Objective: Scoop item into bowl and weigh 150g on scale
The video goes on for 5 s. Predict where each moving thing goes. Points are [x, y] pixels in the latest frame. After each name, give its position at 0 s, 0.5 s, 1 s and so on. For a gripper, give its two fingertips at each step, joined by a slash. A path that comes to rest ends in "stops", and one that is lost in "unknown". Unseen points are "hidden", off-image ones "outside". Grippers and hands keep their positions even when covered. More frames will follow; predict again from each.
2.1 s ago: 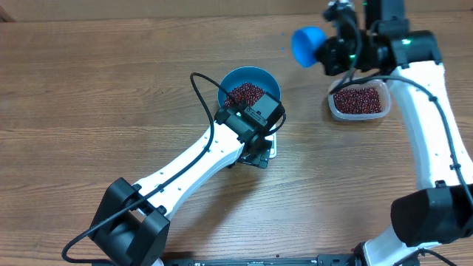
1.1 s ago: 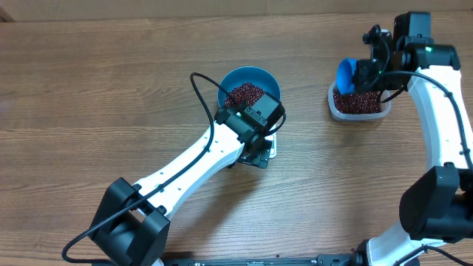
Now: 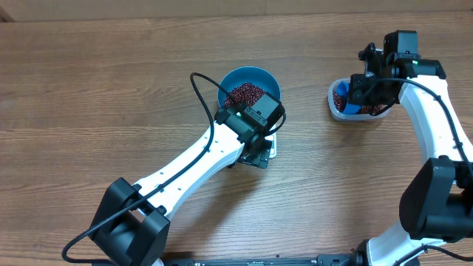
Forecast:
blue plastic scoop: [353, 98] [357, 97] [364, 95] [367, 84] [359, 81] [319, 77] [279, 77] [274, 73] [275, 71] [273, 70] [270, 71]
robot's right gripper: [349, 96]/[349, 96] [356, 94]/[356, 94] [361, 94]/[361, 94] [367, 81]/[367, 81] [372, 77]/[372, 77] [325, 72]/[325, 72] [281, 80]/[281, 80] [282, 70]/[282, 70] [283, 72]/[283, 72] [279, 74]/[279, 74] [275, 73]/[275, 73]

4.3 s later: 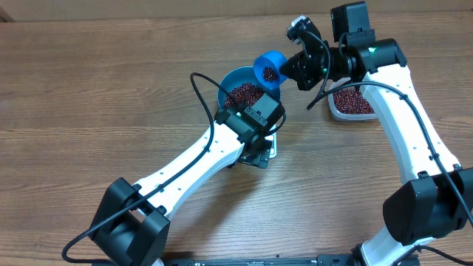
blue plastic scoop: [274, 69] [271, 71] [269, 72] [266, 73] [264, 70] [264, 68] [257, 72] [258, 71] [259, 69] [259, 71] [257, 73]
robot's right gripper: [282, 70]/[282, 70] [274, 72]/[274, 72] [272, 75]/[272, 75] [272, 76]/[272, 76] [270, 73]/[270, 73] [269, 72]/[269, 72] [264, 73]/[264, 73] [266, 71]/[266, 71] [265, 71]/[265, 71] [265, 71]/[266, 71] [261, 75]/[261, 75]

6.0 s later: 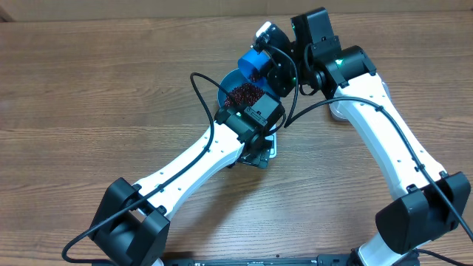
blue plastic scoop: [258, 67] [256, 64] [254, 65] [299, 62] [344, 59] [358, 73] [365, 92] [368, 97] [371, 102] stops
robot's right gripper: [263, 72]/[263, 72] [262, 68]/[262, 68] [259, 70]/[259, 70] [270, 61]/[270, 61] [349, 55]/[349, 55] [379, 76]/[379, 76] [374, 93]/[374, 93] [368, 87]/[379, 98] [375, 82]/[397, 98] [376, 72]/[401, 90] [360, 71]/[385, 87]

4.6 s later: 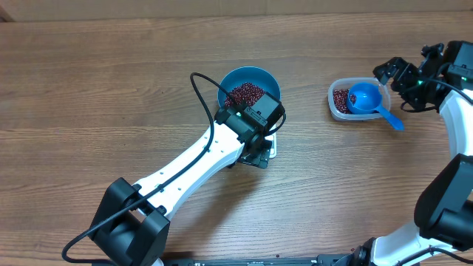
robot's left gripper: [220, 147]/[256, 156] [220, 147]/[256, 156] [220, 147]/[256, 156] [220, 147]/[256, 156] [220, 147]/[256, 156] [220, 147]/[256, 156] [220, 147]/[256, 155] [215, 139]/[253, 142] [204, 127]/[242, 126] [205, 126]/[243, 125] [206, 138]/[243, 141]
robot's right gripper: [373, 72]/[397, 90] [360, 71]/[385, 87] stops

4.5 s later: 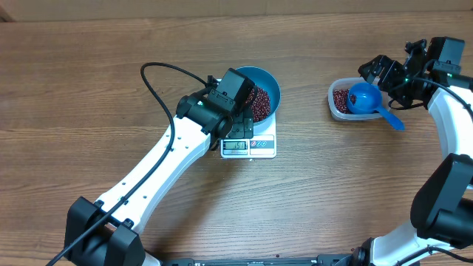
blue plastic scoop: [371, 103] [371, 103] [371, 103] [370, 103] [370, 103] [368, 102] [367, 99] [368, 90] [370, 86] [365, 79] [338, 64]
robot's left gripper: [205, 126]/[243, 125] [206, 138]/[243, 141] [212, 155]/[249, 160] [216, 151]/[251, 157] stops
robot's right gripper: [360, 71]/[385, 87] [359, 73]/[383, 88] [368, 85]/[392, 106] [376, 106]/[393, 132] [380, 108]/[394, 133] [383, 114]/[387, 122] [386, 111]/[386, 111] [385, 99]/[385, 99] [384, 86]/[384, 86] [368, 80]/[368, 80] [375, 78]/[375, 78]

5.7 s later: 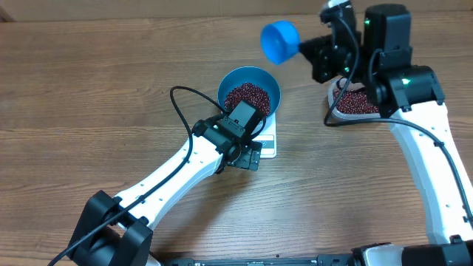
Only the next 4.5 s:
blue plastic scoop: [286, 43] [262, 71] [260, 84] [258, 94] [253, 93] [252, 82] [260, 71] [278, 56] [304, 58] [294, 72]
robot's right gripper: [302, 48]/[302, 48] [275, 71]/[275, 71] [270, 83]/[270, 83] [270, 93]/[270, 93] [263, 90]/[263, 90] [271, 77]/[271, 77] [279, 72]/[279, 72] [296, 49]/[296, 49] [339, 58]/[339, 58] [317, 71]/[317, 71]

